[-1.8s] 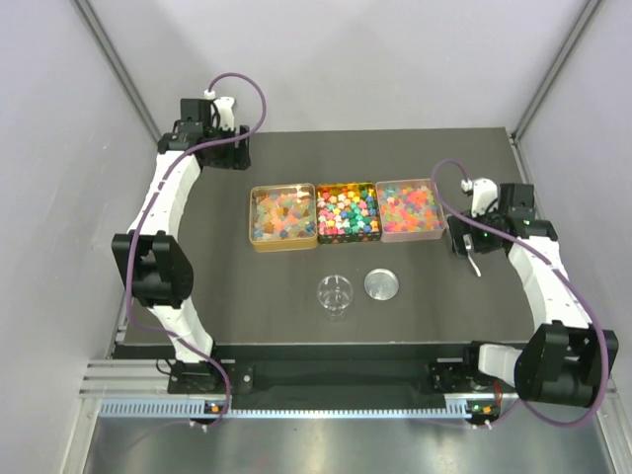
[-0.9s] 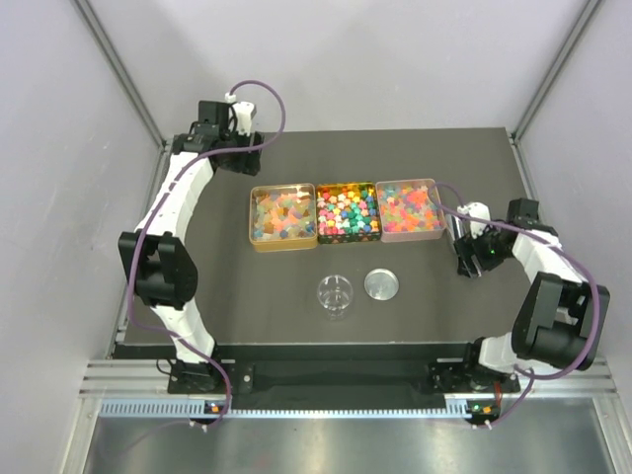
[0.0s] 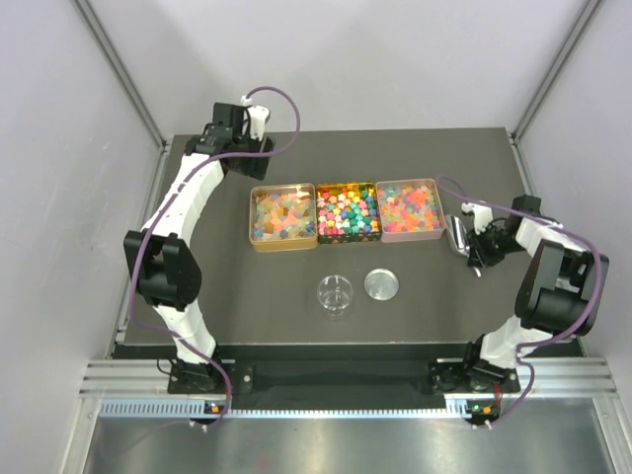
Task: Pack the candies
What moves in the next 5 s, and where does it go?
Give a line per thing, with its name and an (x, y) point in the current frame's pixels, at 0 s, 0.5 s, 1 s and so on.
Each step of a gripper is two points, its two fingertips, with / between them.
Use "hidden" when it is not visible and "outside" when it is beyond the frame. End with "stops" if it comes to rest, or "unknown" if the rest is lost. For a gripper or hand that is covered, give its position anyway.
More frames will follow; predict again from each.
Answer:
metal scoop: (461, 243) (475, 225) (432, 203) (402, 188) (396, 184) (393, 187) (390, 193) (390, 197) (392, 198) (393, 201) (392, 195)
robot's left gripper: (241, 164)/(265, 173) (268, 160)/(289, 169) (347, 156)/(356, 159) (371, 172)/(375, 173) (377, 180)/(379, 181) (377, 182)/(378, 182) (378, 182)/(379, 182) (369, 178)/(371, 178) (367, 180)/(370, 180) (364, 181)/(368, 181) (362, 182)/(367, 183)
robot's right gripper: (470, 264)/(472, 263) (491, 252)/(492, 251) (445, 208)/(445, 208) (427, 203)/(427, 202) (424, 201)/(425, 200) (425, 202)/(425, 201) (418, 204)/(419, 203) (422, 208)/(422, 208) stops

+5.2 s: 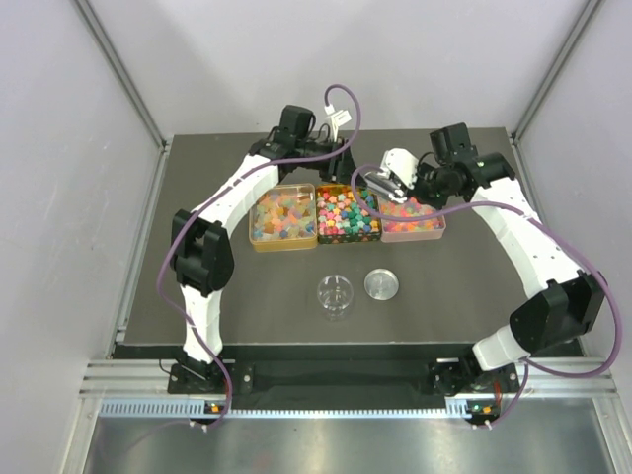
metal scoop: (390, 188) (391, 192) (390, 185) (375, 165) (376, 169) (378, 171) (378, 170) (388, 165) (403, 158) (430, 172) (443, 182)
robot's left gripper: (362, 184)/(367, 185) (365, 188)/(368, 189) (367, 188)/(367, 188) (346, 163)/(346, 163) (349, 169)/(349, 169) (350, 171)/(350, 171) (350, 170)/(350, 170) (350, 169)/(350, 169) (341, 166)/(340, 155) (315, 151)/(311, 141) (317, 45)/(335, 57)
robot's right gripper: (421, 199)/(421, 198) (418, 202)/(418, 201) (418, 206)/(423, 190) (414, 198)/(431, 165) (401, 185)/(415, 159) (401, 174)/(407, 160) (400, 179)/(404, 168) (401, 175)/(402, 171) (417, 156)/(419, 154) (450, 190)/(451, 188) (459, 171)/(460, 169)

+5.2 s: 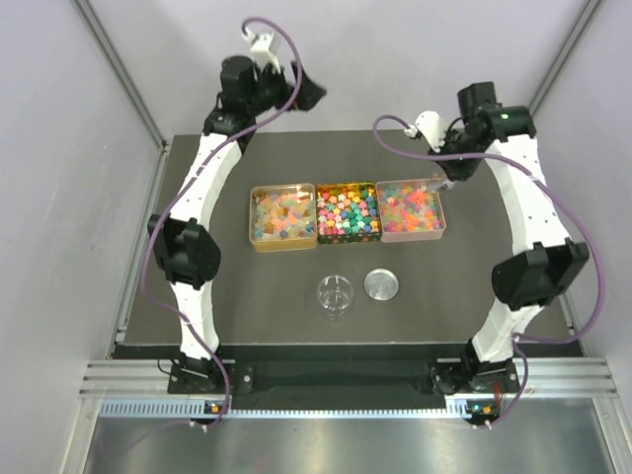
metal scoop: (443, 182) (441, 196) (439, 205) (439, 212) (430, 210) (420, 208) (410, 206) (407, 208) (404, 212) (403, 211) (401, 205)
robot's left gripper: (297, 88)/(323, 90) (275, 125)/(303, 123) (270, 124)/(297, 122) (271, 124)/(298, 121) (273, 124)/(299, 121) (274, 131)/(299, 128) (273, 130)/(299, 128) (273, 130)/(298, 127) (271, 130)/(298, 128) (270, 129)/(296, 128) (266, 129)/(294, 129)
robot's right gripper: (451, 177)/(452, 175) (445, 196)/(446, 195) (443, 205)/(444, 204) (446, 213)/(448, 211) (452, 219)/(453, 218) (449, 216)/(450, 214) (426, 211)/(427, 210) (429, 225)/(431, 224) (430, 230)/(431, 229) (429, 231)/(430, 230) (425, 227)/(426, 225)

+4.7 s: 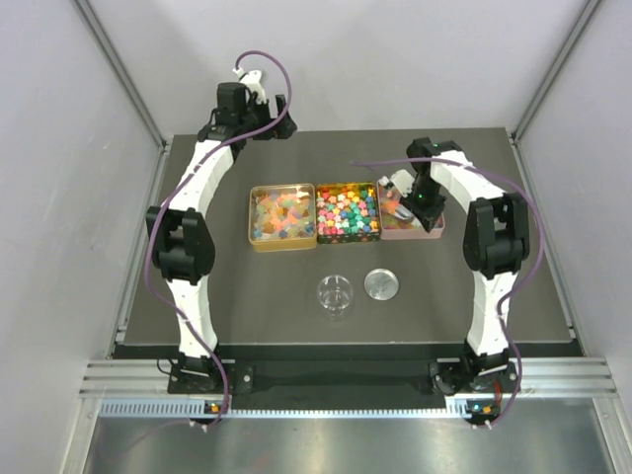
metal scoop: (403, 209) (400, 203) (400, 195) (398, 192) (386, 230) (370, 246) (356, 260) (357, 256) (356, 243) (330, 215) (322, 202)
robot's left gripper: (267, 128)/(295, 127) (267, 129)/(295, 130) (266, 132)/(295, 136) (252, 135)/(282, 140) (238, 160)/(269, 165) (219, 168)/(252, 171) (208, 176)/(241, 177) (204, 177)/(237, 175) (229, 179)/(256, 181) (302, 189)/(316, 195) (307, 192)/(321, 197)
robot's right gripper: (428, 230)/(429, 228) (424, 225)/(425, 224) (421, 223)/(422, 222) (428, 211)/(429, 209) (426, 246)/(427, 243) (408, 258)/(407, 255) (395, 248)/(394, 246) (409, 256)/(408, 253) (406, 234)/(405, 231) (384, 210)/(384, 208) (375, 197)/(375, 194)

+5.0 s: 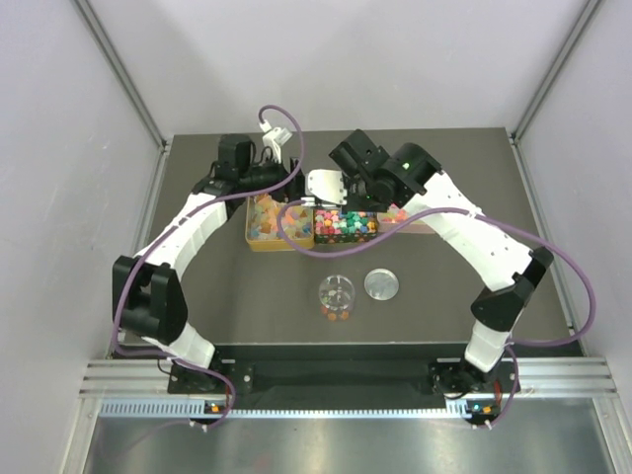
metal scoop: (322, 200) (320, 193) (326, 190) (362, 207) (370, 207) (369, 205) (366, 215) (356, 221) (349, 220) (343, 219) (341, 219)
robot's left gripper: (308, 191)/(322, 195) (314, 187)/(328, 192) (303, 180)/(321, 185) (229, 160)/(257, 161) (228, 169)/(256, 170) (225, 168)/(253, 169) (226, 169)/(253, 168) (228, 173)/(255, 172) (224, 171)/(251, 171) stops
robot's right gripper: (374, 198)/(374, 195) (358, 192)/(358, 189) (357, 189)/(357, 186) (374, 207)/(374, 204) (374, 206)/(375, 203) (374, 205)/(375, 203) (383, 216)/(383, 214) (382, 222)/(383, 220) (376, 226)/(377, 224) stops

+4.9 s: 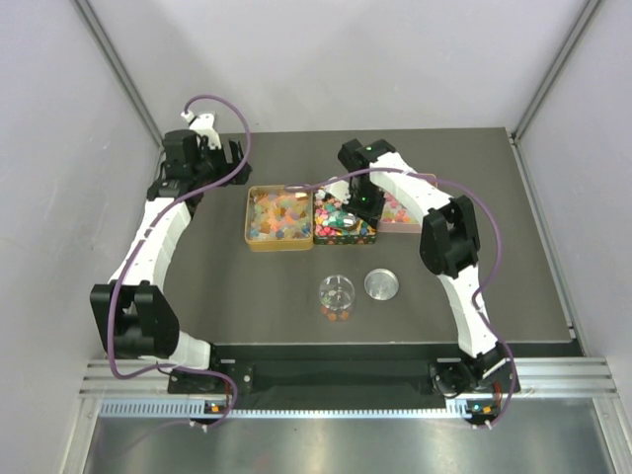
metal scoop: (342, 219) (336, 220) (334, 219) (334, 215) (335, 207) (338, 193) (356, 205) (361, 243) (361, 281) (357, 281) (353, 257)
robot's left gripper: (222, 169)/(250, 168) (220, 166)/(248, 166) (220, 165)/(249, 165) (221, 157)/(249, 157) (221, 154)/(249, 154) (221, 154)/(249, 155) (216, 153)/(245, 154) (214, 159)/(243, 160) (210, 167)/(240, 168) (212, 173)/(242, 173) (214, 171)/(243, 171)
robot's right gripper: (374, 228)/(374, 226) (366, 235)/(366, 234) (362, 237)/(363, 235) (362, 232)/(363, 230) (363, 226)/(364, 224) (367, 213)/(368, 211) (395, 217)/(396, 215) (406, 257)/(405, 254) (408, 267)/(407, 264) (404, 262)/(403, 259) (404, 254)/(403, 252)

